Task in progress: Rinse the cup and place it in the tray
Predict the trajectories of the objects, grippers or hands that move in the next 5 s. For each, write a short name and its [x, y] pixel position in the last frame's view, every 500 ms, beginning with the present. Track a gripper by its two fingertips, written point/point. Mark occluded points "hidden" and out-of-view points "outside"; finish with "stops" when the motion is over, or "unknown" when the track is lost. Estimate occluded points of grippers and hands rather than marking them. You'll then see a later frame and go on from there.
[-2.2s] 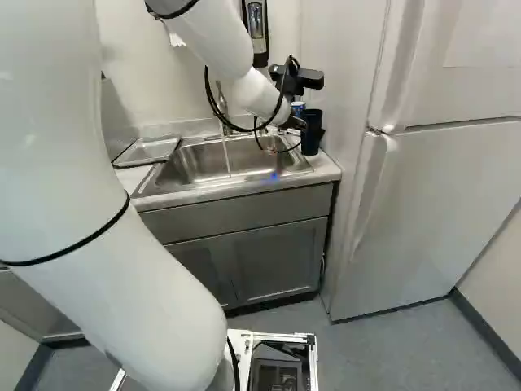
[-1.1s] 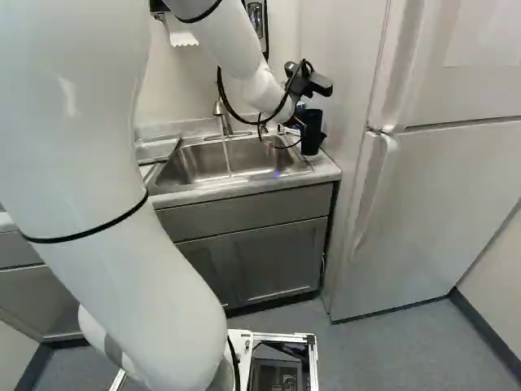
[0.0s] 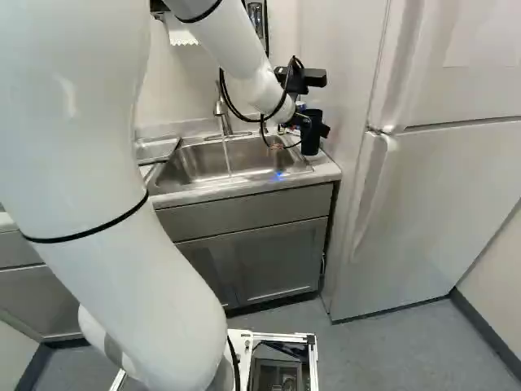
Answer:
black cup: [311, 132] [311, 132] [311, 132] [311, 132] [310, 131] [309, 130] [309, 120] [299, 113] [288, 117] [281, 126] [275, 135]
robot gripper: [304, 123]/[329, 131] [304, 123]/[329, 131] [304, 124]/[329, 132] [305, 126]/[326, 133] [305, 127]/[321, 132] [305, 125]/[320, 130] [304, 116]/[320, 121] [294, 109]/[310, 113] [283, 112]/[299, 116] [276, 122]/[292, 126] [269, 131]/[285, 135]

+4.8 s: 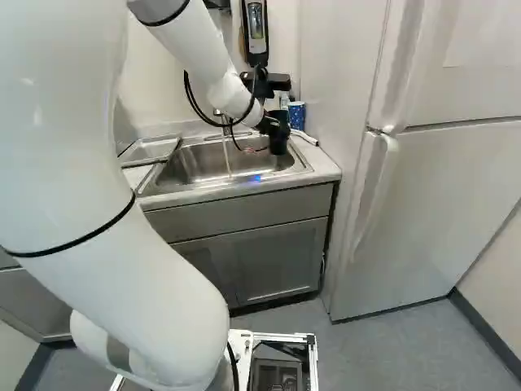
black cup: [278, 132] [271, 137] [266, 138] [264, 138] [258, 140] [249, 144] [240, 146] [232, 146] [224, 145] stops
robot gripper: [272, 128]/[288, 132] [265, 133]/[281, 137] [261, 134]/[277, 138] [258, 134]/[275, 138] [252, 136]/[270, 140] [242, 139]/[260, 142] [232, 141]/[251, 144] [223, 141]/[243, 143] [215, 141]/[234, 142] stops

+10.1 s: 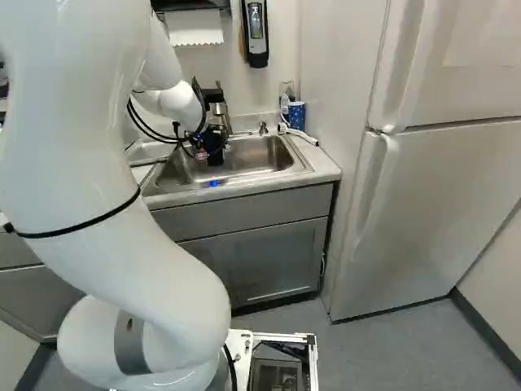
black cup: [213, 145] [200, 140] [193, 133] [188, 124] [183, 116] [182, 112] stops
robot gripper: [204, 141]/[224, 141] [192, 136]/[211, 136] [184, 129]/[204, 128] [180, 120]/[199, 119] [175, 112]/[195, 110] [174, 108]/[195, 106] [174, 106]/[195, 108] [175, 105]/[193, 112] [175, 104]/[192, 116] [177, 102]/[190, 118] [179, 101]/[188, 121]

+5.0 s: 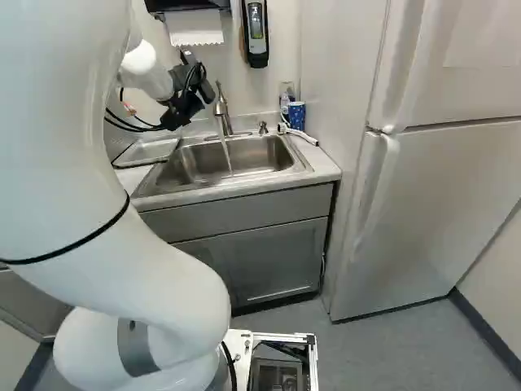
robot gripper: [179, 101]/[188, 121] [182, 100]/[184, 121] [184, 100]/[181, 121] [187, 102]/[177, 120] [189, 103]/[175, 118] [189, 103]/[175, 118] [189, 103]/[175, 118] [186, 101]/[178, 120] [183, 100]/[182, 121] [180, 100]/[186, 121] [178, 101]/[189, 120]

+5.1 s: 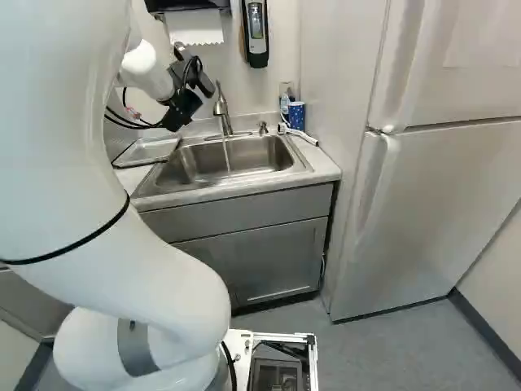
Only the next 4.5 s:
black cup: [181, 112] [181, 112] [181, 112] [181, 112] [182, 112] [173, 111] [165, 111] [158, 112] [156, 116] [159, 123]
robot gripper: [177, 102]/[190, 120] [176, 103]/[192, 117] [174, 104]/[194, 114] [174, 106]/[194, 110] [173, 108]/[194, 106] [165, 108]/[186, 106] [157, 108]/[177, 106] [149, 109]/[169, 106] [148, 113]/[167, 110] [151, 119]/[170, 117]

